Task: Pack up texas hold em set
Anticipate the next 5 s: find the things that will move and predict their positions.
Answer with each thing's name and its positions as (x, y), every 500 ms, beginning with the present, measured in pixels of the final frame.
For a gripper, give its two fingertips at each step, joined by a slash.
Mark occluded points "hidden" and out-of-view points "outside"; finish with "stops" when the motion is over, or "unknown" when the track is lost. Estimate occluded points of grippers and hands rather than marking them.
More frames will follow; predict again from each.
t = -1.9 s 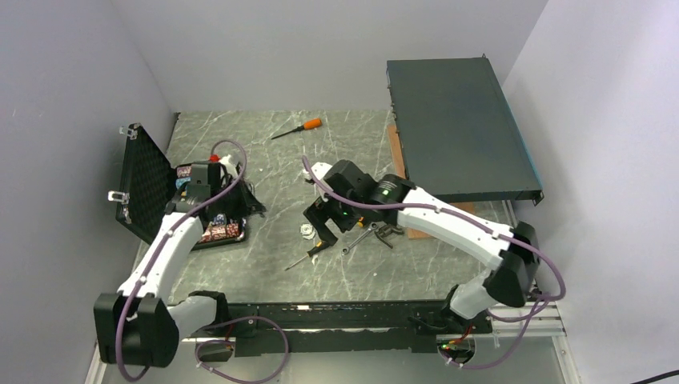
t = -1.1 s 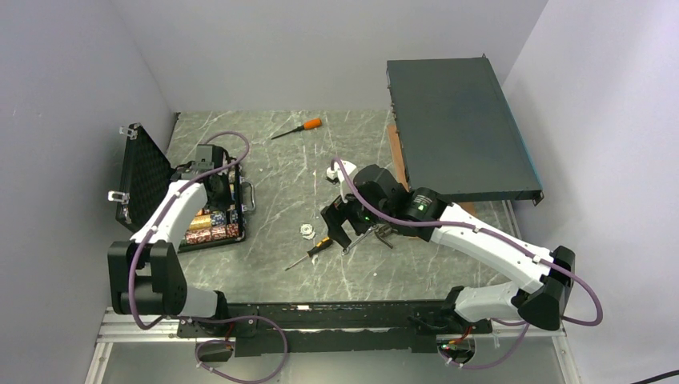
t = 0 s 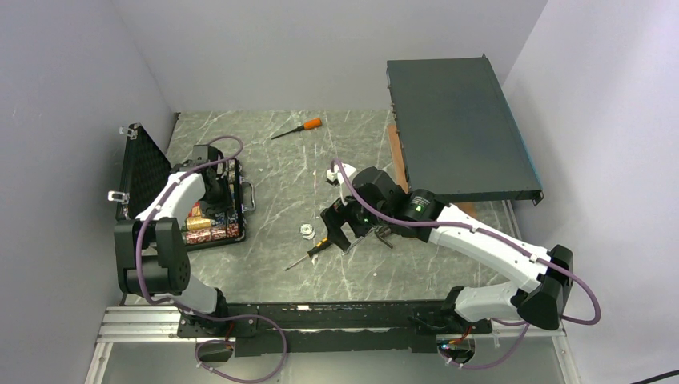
robot's left gripper: (216, 218)/(230, 214) (219, 211)/(240, 206) (224, 198)/(250, 192) (226, 196)/(253, 191) (226, 196)/(253, 191) (227, 196)/(253, 191) (250, 202)/(271, 198) (279, 210)/(289, 203) (301, 216)/(306, 211) (306, 218)/(308, 216) (309, 219)/(309, 219)
robot's right gripper: (329, 238)/(351, 215) (322, 236)/(346, 217) (303, 238)/(327, 228) (298, 235)/(316, 225) (302, 231)/(316, 223) (301, 231)/(311, 225) (303, 231)/(313, 225) (311, 216)/(320, 208) (306, 217)/(315, 208) stops

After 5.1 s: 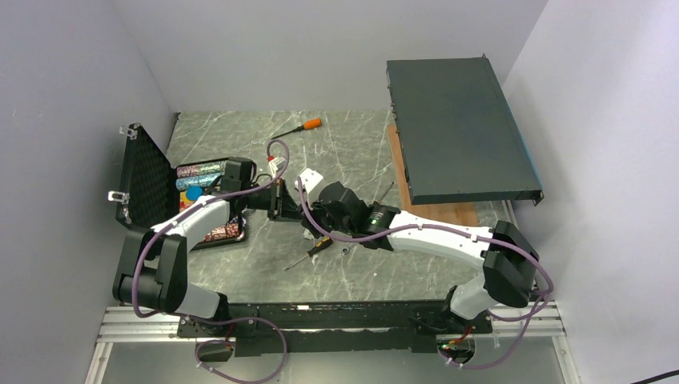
white poker chip: (309, 233) (309, 233) (309, 233) (309, 233) (309, 233) (309, 233) hidden (309, 233) (309, 233) hidden (323, 231)
robot's left gripper: (309, 220)/(309, 220) (272, 205)/(272, 205) (228, 212)/(228, 212) (224, 216)/(224, 216) (221, 218)/(228, 216) (219, 206)/(238, 201) (232, 197)/(251, 193) (233, 196)/(252, 192) (233, 196)/(252, 193) (250, 199)/(267, 196) (263, 205)/(279, 201)
robot's right gripper: (304, 221)/(312, 212) (307, 228)/(329, 206) (308, 226)/(332, 205) (310, 228)/(334, 208) (309, 230)/(333, 210) (300, 241)/(323, 223) (302, 241)/(321, 229) (303, 238)/(317, 229) (304, 237)/(314, 231) (311, 227)/(313, 226) (314, 224)/(333, 213)

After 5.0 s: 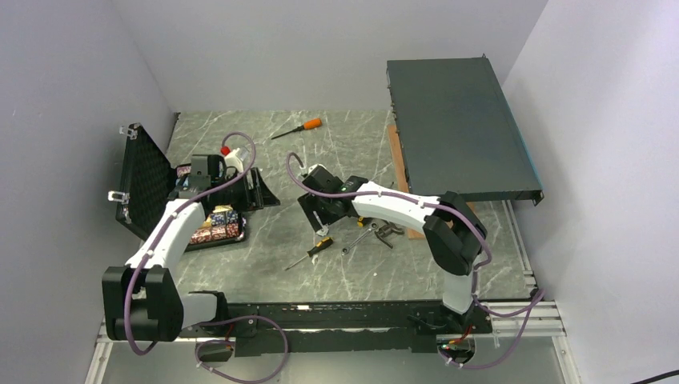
robot's left gripper: (264, 206)/(279, 202) (293, 227)/(310, 227) (315, 226)/(335, 228) (311, 231)/(328, 232) (312, 230)/(328, 232) (317, 230)/(327, 231) (312, 218)/(319, 218) (320, 229)/(338, 228) (325, 230)/(342, 230) (326, 231)/(341, 231) (322, 230)/(332, 230)
robot's right gripper: (315, 226)/(335, 214) (334, 209)/(361, 194) (372, 207)/(400, 190) (377, 214)/(405, 196) (372, 215)/(400, 197) (371, 216)/(399, 197) (367, 217)/(395, 199) stops

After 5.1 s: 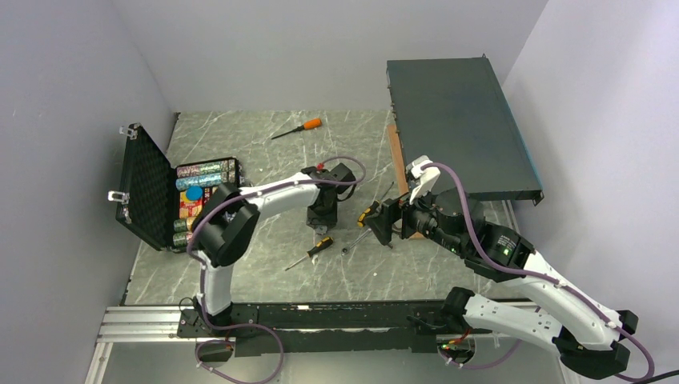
white poker chip: (321, 229) (306, 221) (295, 213) (298, 212) (301, 211) (301, 222) (299, 241) (294, 241) (291, 240) (286, 230) (266, 217)
robot's left gripper: (317, 227)/(327, 228) (284, 211)/(294, 207) (291, 213)/(296, 207) (295, 213)/(299, 205) (296, 212)/(300, 204) (279, 216)/(292, 211) (286, 232)/(288, 242) (287, 238)/(287, 245) (287, 238)/(288, 242) (286, 236)/(286, 236) (261, 210)/(261, 210)
robot's right gripper: (366, 218)/(393, 200) (338, 221)/(362, 207) (299, 218)/(322, 208) (294, 214)/(309, 209) (296, 210)/(297, 210) (305, 208)/(306, 208) (300, 243)/(300, 243) (296, 242)/(296, 242) (292, 243)/(292, 243) (289, 240)/(289, 240) (293, 232)/(302, 213)

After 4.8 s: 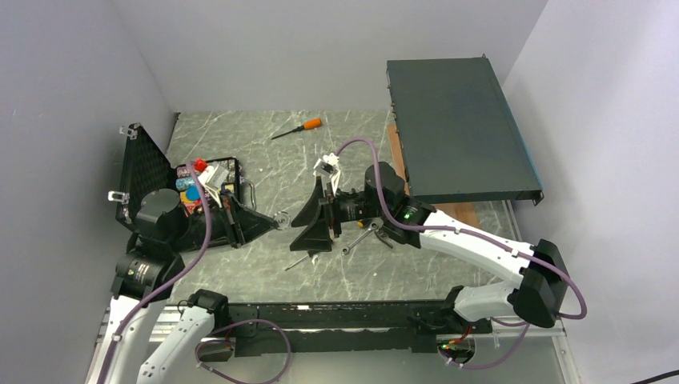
white poker chip: (281, 220) (244, 212) hidden hidden hidden hidden hidden hidden hidden hidden hidden
robot's left gripper: (277, 221)/(277, 221) (238, 218)/(238, 218) (223, 213)/(223, 213) (224, 208)/(224, 208) (226, 218)/(226, 218) (217, 217)/(229, 216) (212, 216)/(233, 215) (205, 215)/(224, 212) (215, 218)/(223, 217) (214, 204)/(219, 203) (225, 217)/(228, 217)
robot's right gripper: (290, 245)/(291, 224) (302, 225)/(321, 210) (310, 229)/(329, 214) (314, 232)/(333, 216) (313, 233)/(331, 217) (311, 234)/(329, 218) (309, 235)/(327, 220) stops

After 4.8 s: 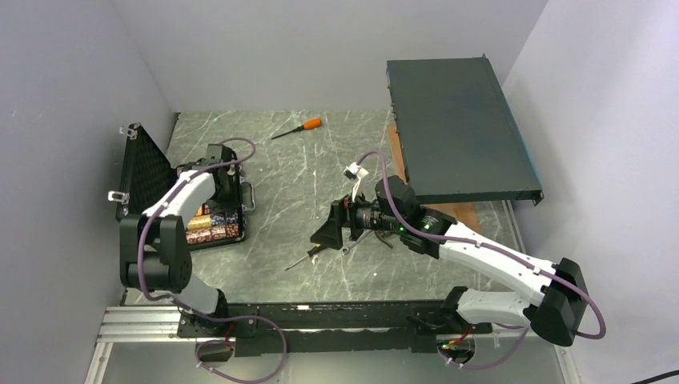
black poker case: (182, 194) (182, 194) (182, 194) (182, 194) (182, 194) (182, 194) (182, 194) (182, 194) (187, 194) (199, 199) (204, 202)
robot's left gripper: (225, 215)/(229, 214) (222, 207)/(226, 206) (227, 215)/(227, 215) (223, 216)/(223, 216) (222, 217)/(223, 217) (199, 193)/(220, 188) (104, 158)/(141, 141) (109, 172)/(140, 160) (136, 179)/(153, 174) (169, 166)/(198, 157) (186, 160)/(212, 153)
robot's right gripper: (311, 238)/(328, 223) (311, 238)/(327, 223) (311, 238)/(327, 224) (313, 238)/(329, 224) (313, 239)/(329, 224) (315, 240)/(331, 225) (316, 246)/(332, 230) (313, 246)/(330, 232) (311, 248)/(328, 235) (303, 249)/(322, 236) (281, 230)/(305, 218)

